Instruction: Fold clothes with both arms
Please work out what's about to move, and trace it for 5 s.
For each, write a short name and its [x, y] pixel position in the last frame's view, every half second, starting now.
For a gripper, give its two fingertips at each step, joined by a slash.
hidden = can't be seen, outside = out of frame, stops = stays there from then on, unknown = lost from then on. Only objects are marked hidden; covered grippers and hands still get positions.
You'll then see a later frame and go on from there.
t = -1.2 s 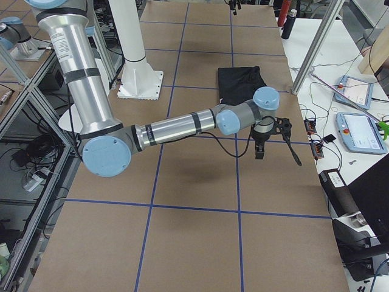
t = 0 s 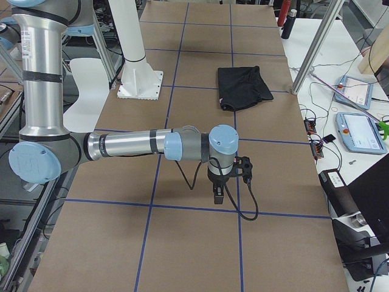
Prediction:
robot's left gripper: [226, 0]/[221, 5] [227, 1]/[223, 6] outside stops
robot's right gripper: [216, 179]/[217, 200] [216, 174]/[218, 194] [215, 173]/[218, 192] [213, 173]/[216, 193] [213, 172]/[216, 192] [213, 172]/[216, 192] [213, 172]/[216, 192] [214, 171]/[216, 191] stops

